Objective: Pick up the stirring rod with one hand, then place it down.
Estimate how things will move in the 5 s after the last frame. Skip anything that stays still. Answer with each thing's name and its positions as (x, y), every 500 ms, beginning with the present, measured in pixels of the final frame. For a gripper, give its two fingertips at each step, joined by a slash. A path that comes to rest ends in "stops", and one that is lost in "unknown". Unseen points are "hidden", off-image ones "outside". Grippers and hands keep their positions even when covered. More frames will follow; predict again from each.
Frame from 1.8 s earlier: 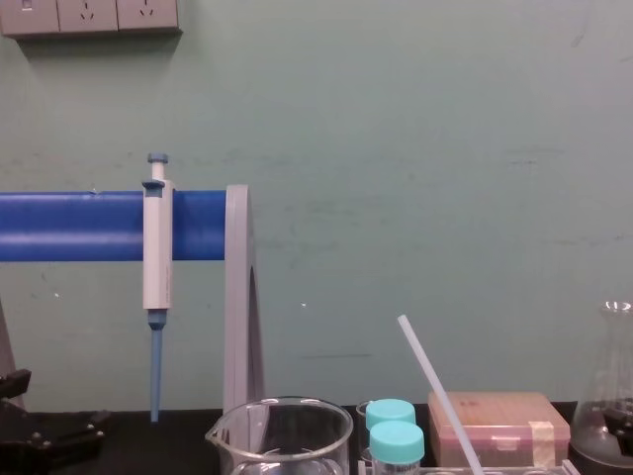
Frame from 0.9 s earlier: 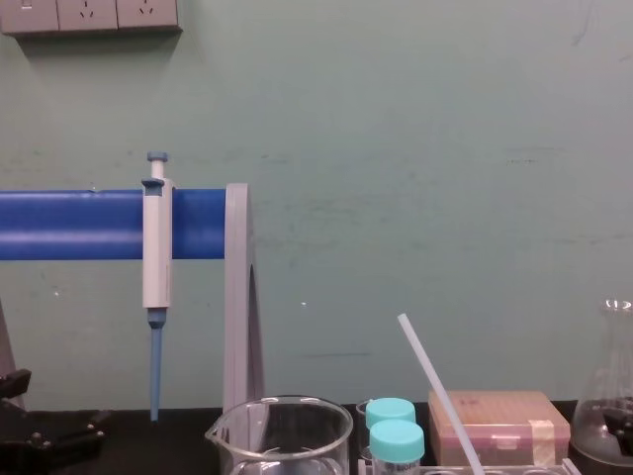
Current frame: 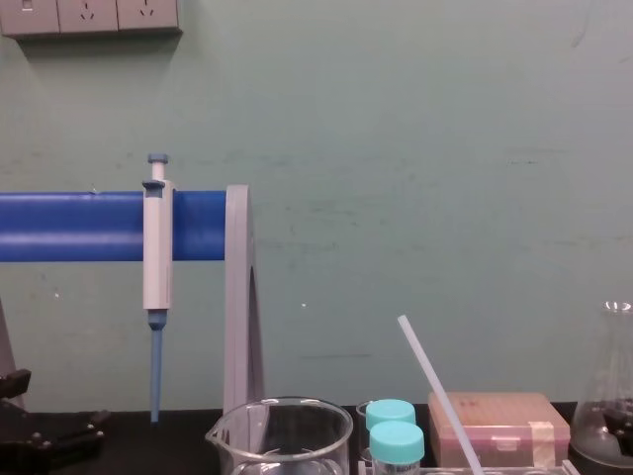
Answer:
white stirring rod: (466, 445) (466, 445) (466, 445) (466, 445) (466, 445) (466, 445) (466, 445) (466, 445) (472, 443) (469, 422) (478, 368)
right gripper: (606, 418)/(630, 406) (606, 418)/(630, 406) (549, 398)/(582, 384) (478, 374)/(521, 356) (407, 349)/(461, 328) (379, 366)/(436, 342) (380, 371)/(435, 347) (390, 365)/(423, 350) (405, 361)/(418, 354) (408, 336)/(417, 331) (427, 279)/(437, 273)

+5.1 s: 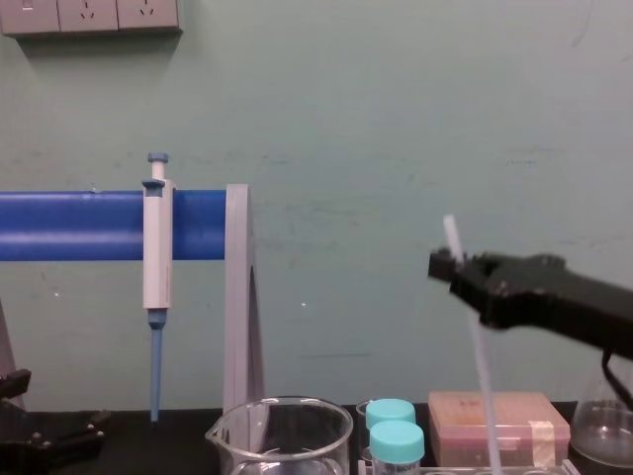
white stirring rod: (481, 356) (545, 238) (597, 256) (590, 259) (586, 262) (584, 266) (583, 267) (581, 269) (578, 272) (576, 274) (556, 281)
right gripper: (432, 266)/(442, 260) (513, 151)/(525, 145) (560, 173)/(572, 167) (553, 174)/(566, 169) (547, 178)/(560, 172) (544, 181)/(556, 176) (542, 183)/(554, 177) (540, 185)/(553, 179) (537, 188)/(549, 182) (534, 190)/(546, 184) (517, 194)/(529, 189)

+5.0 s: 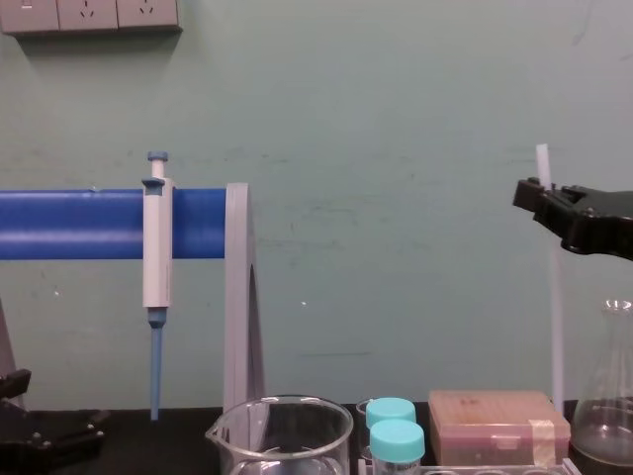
white stirring rod: (556, 281) (520, 304) (506, 335) (491, 366) (491, 389) (495, 409) (498, 430) (491, 438) (481, 442) (474, 445) (474, 445)
right gripper: (517, 194)/(529, 189) (486, 205)/(497, 201) (470, 237)/(480, 232) (454, 269)/(464, 264) (453, 291)/(463, 286) (456, 312)/(466, 307) (458, 332)/(468, 327) (451, 338)/(473, 330) (440, 339)/(479, 327) (447, 341)/(501, 326) (521, 341)/(587, 330)

